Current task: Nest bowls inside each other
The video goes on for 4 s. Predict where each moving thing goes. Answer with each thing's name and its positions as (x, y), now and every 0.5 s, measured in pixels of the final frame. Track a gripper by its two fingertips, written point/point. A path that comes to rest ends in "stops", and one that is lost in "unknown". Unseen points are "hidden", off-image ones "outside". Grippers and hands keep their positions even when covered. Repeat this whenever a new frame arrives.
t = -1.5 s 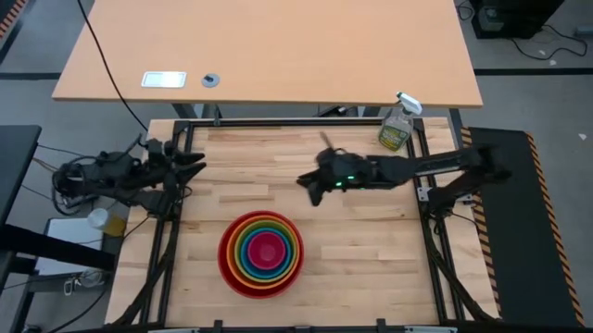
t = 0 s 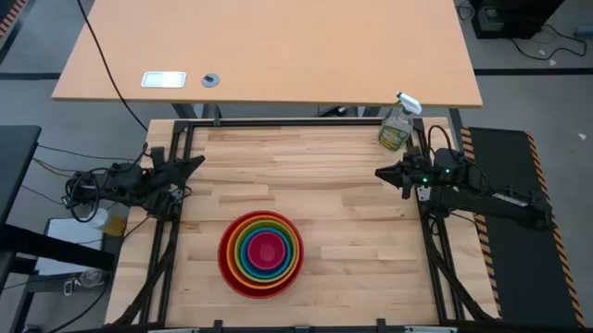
robot's left gripper: (204, 157)/(205, 158) (204, 159)/(207, 163) (223, 179)/(221, 186) (229, 185)/(227, 192) stops
robot's right gripper: (374, 173)/(375, 171) (369, 170)/(369, 170) (368, 170)/(368, 170) (371, 160)/(372, 160) stops

